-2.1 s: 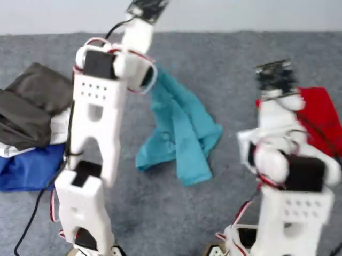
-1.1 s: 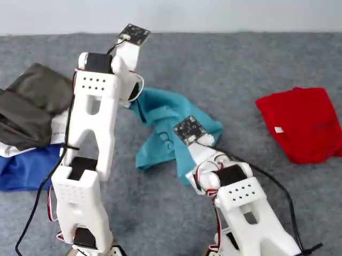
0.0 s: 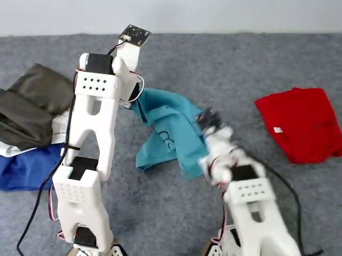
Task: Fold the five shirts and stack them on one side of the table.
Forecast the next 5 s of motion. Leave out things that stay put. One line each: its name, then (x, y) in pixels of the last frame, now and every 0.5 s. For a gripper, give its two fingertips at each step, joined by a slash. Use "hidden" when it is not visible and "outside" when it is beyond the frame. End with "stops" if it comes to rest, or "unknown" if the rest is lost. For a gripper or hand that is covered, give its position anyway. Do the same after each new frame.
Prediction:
teal t-shirt: (176, 130) (171, 118) (157, 143) (155, 137) (177, 128) (187, 132) (191, 135) (192, 135) (192, 135) (193, 136) (195, 138)
left gripper: (129, 104)/(131, 106) (117, 72)/(121, 75) (115, 113)/(119, 116) (118, 78)/(122, 80) (190, 63)/(195, 67) (165, 82)/(168, 85) (149, 103)/(151, 105) (147, 110)/(149, 113) (147, 110)/(150, 113) (137, 106)/(140, 109) (111, 95)/(116, 100)
right gripper: (207, 162)/(214, 159) (239, 118)/(247, 114) (201, 154)/(210, 150) (161, 176)/(169, 169) (189, 162)/(195, 159) (217, 165)/(226, 159) (209, 171)/(220, 164) (189, 176)/(201, 168) (190, 173)/(198, 168) (207, 162)/(210, 160) (238, 139)/(242, 137)

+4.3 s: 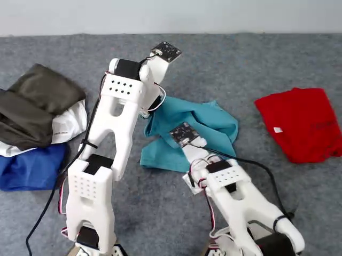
teal t-shirt: (192, 135) (194, 137) (196, 139) (199, 141) (182, 150) (165, 159) (160, 153) (162, 138) (163, 124) (164, 110) (164, 100)
left gripper: (147, 110)/(150, 113) (121, 100)/(126, 104) (95, 89)/(102, 95) (69, 78)/(79, 86) (44, 87)/(54, 94) (18, 96)/(29, 102) (25, 86)/(35, 91) (54, 64)/(62, 69) (72, 46)/(79, 50) (91, 27)/(96, 30) (100, 20)/(105, 22)
right gripper: (194, 171)/(197, 170) (225, 148)/(229, 146) (257, 125)/(262, 123) (288, 102)/(294, 100) (299, 107)/(306, 106) (309, 112)/(318, 111) (301, 107)/(309, 107) (281, 96)/(287, 95) (267, 78)/(272, 77) (254, 60)/(258, 59) (241, 45)/(245, 44)

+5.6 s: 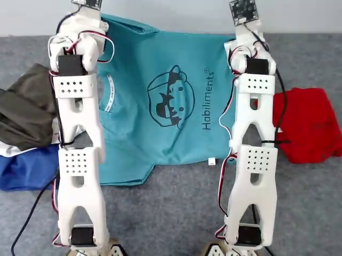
teal t-shirt: (165, 101) (163, 120) (160, 131) (160, 135) (161, 137) stops
left gripper: (99, 23)/(103, 26) (94, 67)/(97, 68) (84, 100)/(88, 101) (84, 137)/(87, 138) (79, 149)/(87, 152) (101, 149)/(108, 152) (108, 150)/(113, 153) (109, 153)/(113, 155) (109, 157)/(112, 158) (100, 163)/(103, 165) (93, 169)/(97, 173)
right gripper: (231, 46)/(235, 45) (227, 79)/(231, 79) (231, 98)/(235, 97) (236, 124)/(240, 124) (238, 141)/(242, 141) (234, 144)/(243, 143) (235, 146)/(244, 144) (236, 148)/(245, 146) stops

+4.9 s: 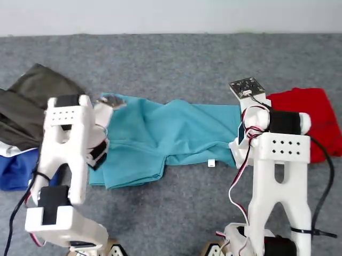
left gripper: (90, 166)/(95, 170) (102, 179)/(107, 183) (112, 188)/(116, 191) (114, 185)/(117, 187) (116, 186)/(120, 190) (150, 181)/(154, 185) (190, 197)/(193, 200) (177, 189)/(181, 193) (126, 166)/(132, 169) (109, 173)/(115, 176) (92, 177)/(99, 180)
right gripper: (237, 149)/(246, 148) (237, 149)/(246, 148) (237, 149)/(246, 148) (237, 149)/(246, 148) (236, 152)/(244, 150) (228, 162)/(237, 160) (226, 164)/(234, 162) (227, 164)/(235, 162) (224, 163)/(232, 161) (234, 160)/(243, 159) (247, 156)/(256, 155)

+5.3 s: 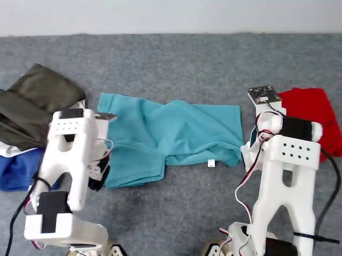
left gripper: (91, 187)/(97, 190) (105, 179)/(111, 182) (106, 191)/(114, 195) (107, 188)/(119, 195) (106, 180)/(118, 188) (109, 182)/(116, 186) (109, 179)/(113, 181) (103, 177)/(106, 179) (90, 177)/(94, 178) (85, 174)/(90, 177) (78, 165)/(88, 172)
right gripper: (247, 156)/(256, 155) (247, 156)/(256, 155) (247, 156)/(256, 155) (247, 156)/(256, 155) (247, 156)/(256, 155) (247, 156)/(256, 155) (247, 156)/(256, 155) (247, 156)/(256, 155) (247, 156)/(256, 155) (248, 153)/(257, 153) (248, 148)/(259, 148)

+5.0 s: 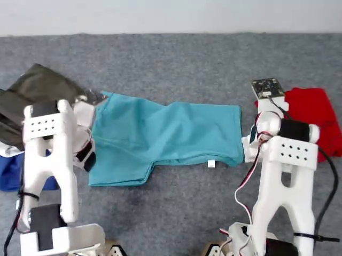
teal t-shirt: (160, 138) (160, 138) (161, 138) (164, 138) (168, 139) stops
left gripper: (78, 165)/(88, 172) (90, 164)/(100, 170) (102, 164)/(113, 167) (107, 164)/(118, 167) (107, 165)/(118, 168) (107, 165)/(118, 168) (107, 165)/(118, 168) (107, 165)/(118, 168) (107, 165)/(118, 168) (106, 161)/(117, 165) (103, 156)/(114, 159)
right gripper: (248, 148)/(259, 148) (240, 152)/(250, 152) (232, 155)/(241, 155) (236, 156)/(242, 156) (247, 155)/(250, 156) (244, 167)/(249, 167) (261, 137)/(271, 138) (249, 128)/(256, 129) (243, 123)/(250, 123) (242, 121)/(251, 121) (235, 121)/(245, 119)

